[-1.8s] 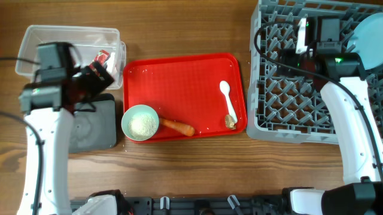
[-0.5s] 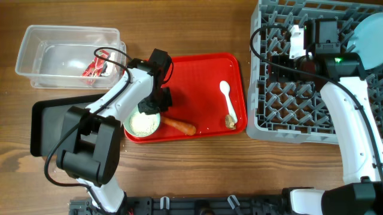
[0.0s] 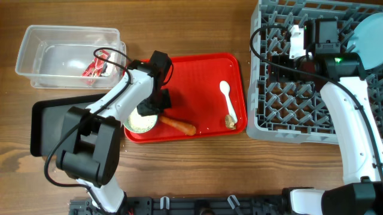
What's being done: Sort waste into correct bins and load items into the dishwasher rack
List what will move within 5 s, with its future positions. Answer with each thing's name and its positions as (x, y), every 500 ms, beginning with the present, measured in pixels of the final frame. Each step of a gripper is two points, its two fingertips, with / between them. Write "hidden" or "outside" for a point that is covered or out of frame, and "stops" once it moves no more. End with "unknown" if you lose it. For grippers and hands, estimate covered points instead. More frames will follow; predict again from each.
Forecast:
mint green bowl: (140, 116) (122, 113) (105, 109) (87, 106) (86, 106) (84, 106) (82, 106) (82, 105) (85, 104) (94, 101) (117, 95)
white rice: (141, 120) (122, 118) (104, 116) (85, 114) (87, 127) stops
robot's left gripper: (157, 113)/(157, 113) (125, 103)/(125, 103) (98, 96)/(98, 96) (87, 97)/(87, 97) (84, 102)/(84, 102) (78, 105)/(78, 105) (78, 104)/(78, 104) (77, 104)/(77, 104) (77, 104)/(77, 104) (78, 102)/(78, 102) (120, 96)/(120, 96)

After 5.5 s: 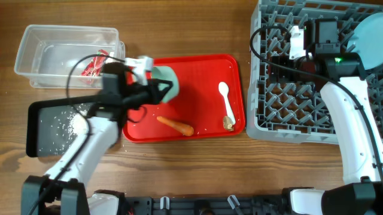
mint green bowl: (163, 84) (188, 91) (197, 101) (199, 100) (201, 98) (203, 97) (203, 95) (263, 34) (308, 33) (292, 40) (280, 50)
robot's left gripper: (174, 84)/(174, 84) (194, 94)/(200, 95) (159, 84)/(175, 84) (115, 107)/(135, 97) stops
robot's right gripper: (269, 71)/(295, 70) (269, 71)/(295, 70) (249, 60)/(273, 58) (204, 89)/(223, 85) (213, 97)/(227, 95) (217, 99)/(222, 98) (220, 93)/(221, 92) (297, 35)/(297, 35) (314, 36)/(314, 36) (298, 44)/(298, 44) (277, 63)/(284, 62)

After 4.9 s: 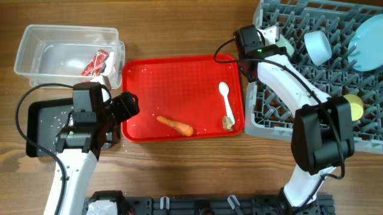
carrot: (177, 126) (175, 126) (175, 126) (175, 126) (176, 124) (164, 120) (117, 118) (65, 122) (65, 130) (64, 131) (62, 140)
brown food scrap: (227, 123) (218, 124) stops
robot's left gripper: (115, 108)/(136, 98) (115, 108)/(136, 98) (138, 115)/(158, 105) (169, 133)/(185, 119) (176, 126)/(182, 120) (168, 121)/(171, 117) (117, 116)/(119, 112) (63, 125)/(64, 120) (66, 135)/(68, 124) (61, 116)/(64, 106) (140, 95)/(152, 88)
robot's right gripper: (282, 61)/(288, 60) (269, 55)/(291, 54) (244, 72)/(272, 68) (250, 73)/(276, 72) (250, 74)/(276, 73) (250, 74)/(276, 73) (250, 74)/(276, 73) (250, 74)/(276, 73) (250, 76)/(276, 74) stops

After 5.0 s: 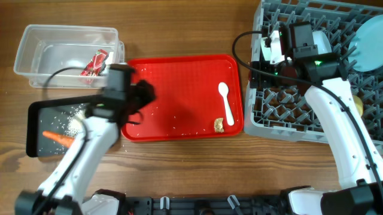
brown food scrap: (219, 125) (219, 125) hidden hidden (200, 111) (144, 114) (89, 116) (66, 118) stops
robot's left gripper: (140, 95)/(152, 88) (194, 107)/(210, 108) (209, 122)/(225, 125) (217, 125)/(222, 126) (196, 112)/(196, 112) (109, 100)/(109, 100) (60, 115)/(60, 115) (61, 124)/(67, 114) (72, 103)/(80, 92) (132, 101)/(146, 95) (140, 109)/(155, 105)
robot's right gripper: (250, 76)/(277, 76) (303, 77)/(331, 90) (306, 77)/(334, 92) (306, 77)/(334, 92) (306, 77)/(334, 92) (307, 77)/(334, 91) (306, 77)/(334, 91) (305, 76)/(332, 90) (251, 70)/(278, 69) (209, 92)/(235, 88) (208, 93)/(232, 92)

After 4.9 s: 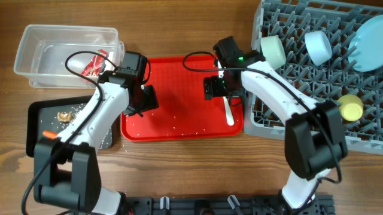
white plastic spoon: (226, 103) (226, 103) (226, 103) (226, 103) (227, 98) (252, 91) (268, 95) (262, 102) (257, 101) stops
robot's right gripper: (207, 95)/(232, 94) (210, 91)/(232, 90) (217, 90)/(230, 89) (220, 91)/(228, 91) (220, 87)/(228, 87) (247, 68)/(256, 69) (264, 75)/(274, 76) (259, 82)/(271, 84) (255, 76)/(268, 78) (239, 80)/(244, 80) (234, 102)/(240, 102)

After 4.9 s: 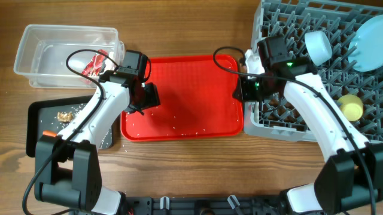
white plastic spoon: (257, 102) (260, 105) (268, 109) (272, 111) (271, 110) (270, 110) (268, 110) stops
robot's right gripper: (234, 96)/(240, 96) (246, 109)/(252, 110) (252, 106)/(258, 107) (245, 82)/(253, 82) (243, 70)/(252, 69) (245, 60)/(254, 59) (246, 57)/(255, 56) (245, 61)/(254, 59) (247, 55)/(256, 54) (242, 46)/(251, 45) (243, 50)/(250, 48)

